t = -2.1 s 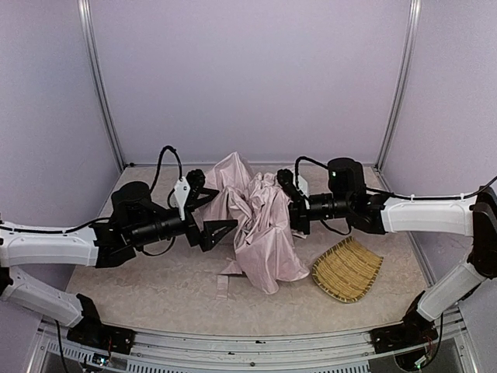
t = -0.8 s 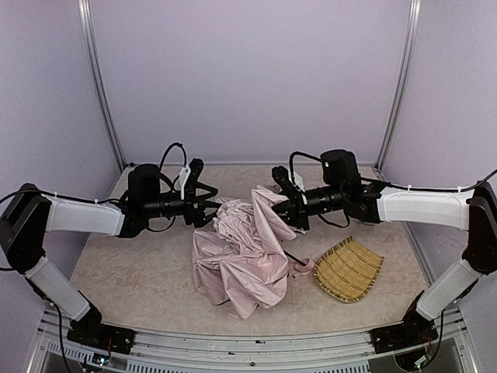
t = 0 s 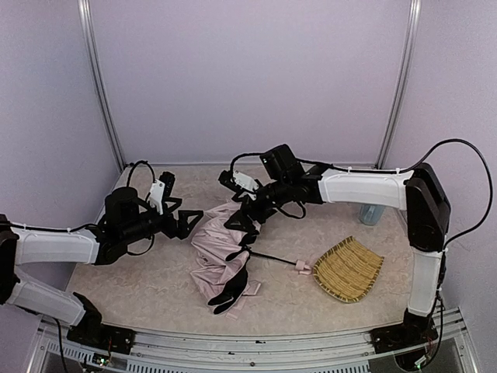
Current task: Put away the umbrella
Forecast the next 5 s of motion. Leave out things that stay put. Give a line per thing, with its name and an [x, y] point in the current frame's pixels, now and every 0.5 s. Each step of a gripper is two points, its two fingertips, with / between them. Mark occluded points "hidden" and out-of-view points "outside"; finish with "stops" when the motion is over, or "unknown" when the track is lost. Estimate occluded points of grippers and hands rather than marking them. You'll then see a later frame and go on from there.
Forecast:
pink folding umbrella: [230, 259] [230, 259] [230, 254] [231, 225] [233, 177] [234, 128] [236, 98] [238, 96] [241, 93] [243, 91] [259, 72]
robot's left gripper: [182, 200]/[202, 213] [178, 202]/[200, 213] [177, 201]/[198, 213] [167, 189]/[190, 201] [168, 185]/[189, 200] [201, 198]/[215, 223] [207, 196]/[210, 227] [257, 222]/[247, 257] [245, 206]/[240, 234] [266, 234]/[264, 244] [236, 220]/[236, 221]
robot's right gripper: [226, 225]/[235, 199] [264, 238]/[272, 225] [265, 261]/[268, 253] [264, 238]/[265, 237] [279, 146]/[280, 145] [277, 122]/[278, 121] [288, 99]/[288, 98] [293, 89]/[293, 88] [294, 87]/[294, 85] [293, 90]/[293, 89] [311, 78]/[311, 78]

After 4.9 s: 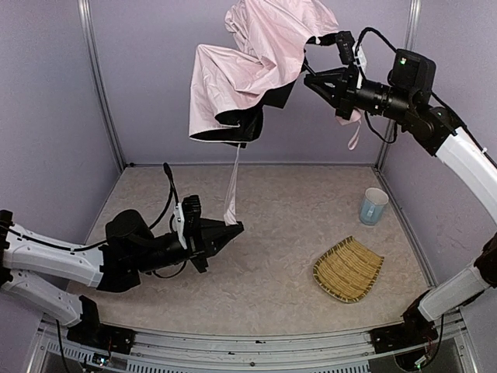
pink folding umbrella: [259, 70] [258, 87] [252, 108] [258, 113] [258, 119] [256, 114] [248, 119] [226, 176] [215, 238] [216, 266] [217, 271]
robot's left gripper: [241, 225]/[242, 225] [201, 212]/[201, 212] [185, 194]/[186, 195] [209, 199]/[230, 237] [221, 222]/[223, 267] [246, 213]/[247, 254] [238, 239]/[238, 239] [208, 197]/[209, 198] [215, 180]/[215, 180] [218, 185]/[219, 185] [176, 147]/[201, 158]
robot's right gripper: [307, 79]/[308, 78] [302, 94]/[303, 93] [291, 131]/[291, 130] [304, 101]/[304, 100] [303, 99]/[303, 98] [300, 91]/[300, 89] [298, 93]/[298, 92] [269, 174]/[268, 173] [259, 266]/[258, 265] [254, 287]/[254, 286] [254, 290]/[253, 289]

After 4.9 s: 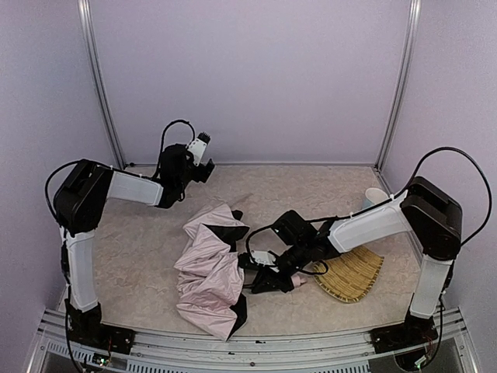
pink folding umbrella: [217, 270] [217, 280] [217, 281] [215, 281] [210, 294] [208, 287] [207, 272] [207, 273] [213, 271] [237, 265] [243, 264]
robot's left gripper: [185, 147]/[209, 160] [176, 191]/[206, 200] [161, 224]/[193, 229] [158, 267]/[180, 266] [186, 280]/[207, 285] [188, 256]/[216, 265] [148, 208]/[179, 209] [159, 280]/[180, 278] [175, 279]/[192, 277] [217, 272]/[227, 273] [218, 264]/[235, 269]
robot's right gripper: [253, 290]/[253, 289] [252, 290]/[252, 274] [254, 265]/[264, 239] [288, 277]/[300, 271] [273, 281]/[280, 279] [270, 275]/[277, 273] [275, 270]/[290, 265] [275, 277]/[294, 271] [273, 276]/[285, 272] [259, 270]/[267, 268] [266, 273]/[281, 267]

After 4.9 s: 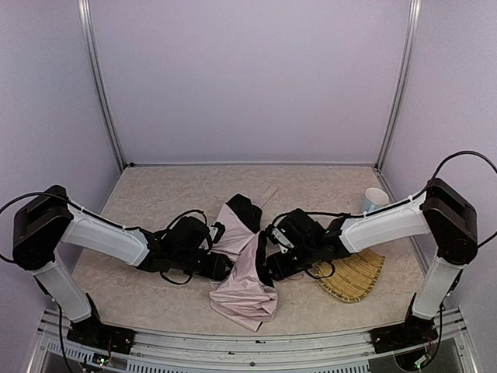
pink folding umbrella: [243, 264] [243, 263] [243, 263] [243, 263] [243, 263] [243, 263] [243, 259] [247, 240] [256, 222] [249, 220] [242, 217]
robot's left gripper: [219, 265]/[234, 269] [198, 256]/[223, 262] [192, 230]/[218, 234] [209, 218]/[233, 223] [196, 205]/[222, 210] [185, 203]/[211, 207] [178, 203]/[205, 207] [178, 203]/[204, 207] [176, 202]/[203, 207] [172, 202]/[199, 207] [167, 211]/[193, 215]
robot's right gripper: [265, 273]/[279, 268] [278, 256]/[293, 242] [254, 296]/[254, 261] [245, 303]/[244, 286] [240, 303]/[235, 273] [238, 279]/[235, 247] [237, 284]/[234, 259] [239, 254]/[239, 247] [268, 198]/[268, 198] [302, 105]/[302, 105] [233, 223]/[233, 222]

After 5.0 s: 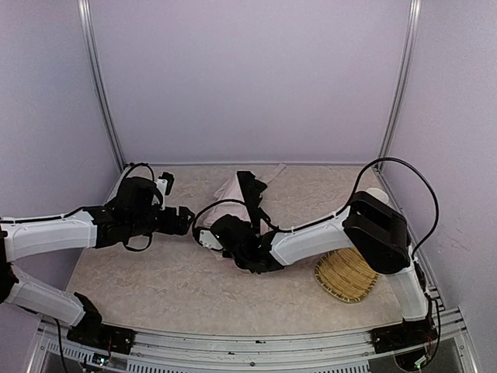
pink folding umbrella: [241, 217] [234, 235] [228, 250] [228, 251] [229, 252] [231, 253] [232, 254] [233, 257] [239, 264] stops
robot's left gripper: [167, 211]/[193, 215] [180, 218]/[204, 226] [196, 221]/[219, 233] [216, 222]/[223, 226] [230, 229]/[230, 229] [233, 235]/[233, 235] [234, 237]/[234, 237] [235, 238]/[235, 239] [245, 248]/[245, 248] [224, 227]/[240, 240] [203, 197]/[223, 213]
robot's right gripper: [231, 227]/[231, 227] [222, 273]/[223, 267] [216, 279]/[216, 260] [239, 287]/[238, 273] [252, 288]/[252, 280] [244, 270]/[250, 250] [245, 243]/[256, 219] [248, 254]/[249, 248] [244, 228]/[244, 228] [250, 229]/[250, 229] [250, 225]/[250, 225]

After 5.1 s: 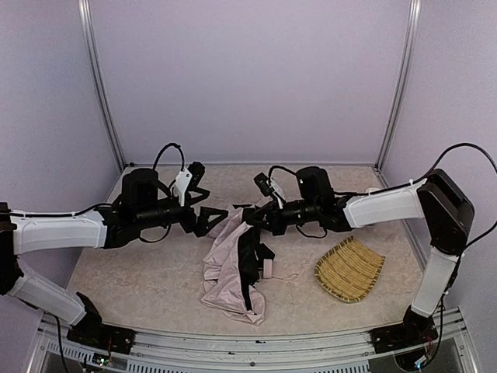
pink folding umbrella: [237, 265] [237, 266] [237, 265] [237, 263] [236, 262] [236, 255] [236, 250] [237, 249] [237, 248] [237, 245] [237, 243]
robot's left gripper: [209, 194]/[227, 213] [228, 218]/[240, 234] [242, 215]/[242, 215] [238, 233]/[238, 233] [236, 234]/[236, 234] [235, 235]/[235, 235] [205, 216]/[222, 225] [235, 224]/[244, 260] [254, 252]/[255, 255] [225, 225]/[225, 225] [228, 235]/[228, 235]
robot's right gripper: [248, 220]/[248, 220] [240, 205]/[240, 205] [246, 210]/[247, 209] [244, 240]/[250, 216] [234, 263]/[234, 258] [235, 234]/[235, 234] [236, 252]/[236, 252] [237, 250]/[237, 250] [237, 250]/[237, 250] [237, 255]/[237, 255] [248, 255]/[250, 249]

